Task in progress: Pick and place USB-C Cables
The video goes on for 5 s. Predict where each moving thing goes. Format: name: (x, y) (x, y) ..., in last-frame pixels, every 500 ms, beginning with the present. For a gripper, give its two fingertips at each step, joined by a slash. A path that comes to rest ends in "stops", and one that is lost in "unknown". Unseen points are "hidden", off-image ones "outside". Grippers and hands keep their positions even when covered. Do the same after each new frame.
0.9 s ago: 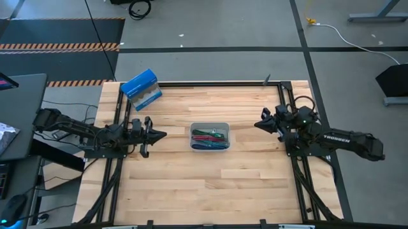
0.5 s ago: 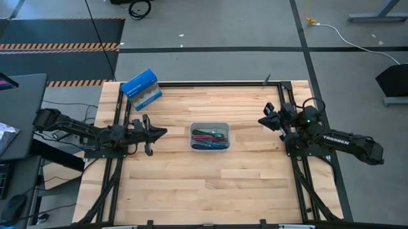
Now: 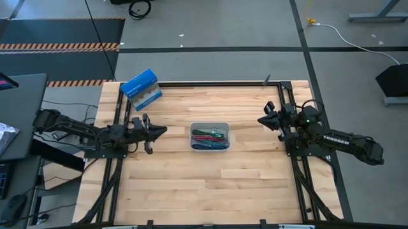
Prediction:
robot's left gripper: (167, 128)/(167, 130) (168, 137)/(168, 138) (169, 132)/(169, 134) (169, 132)/(169, 134) (169, 133)/(169, 134) (168, 132)/(167, 134) (165, 131)/(165, 133) stops
robot's right gripper: (258, 119)/(258, 119) (256, 123)/(256, 123) (253, 129)/(253, 129) (253, 129)/(253, 129) (253, 129)/(252, 128) (253, 129)/(253, 128) (261, 126)/(260, 126) (262, 127)/(262, 126) (255, 134)/(255, 134) stops

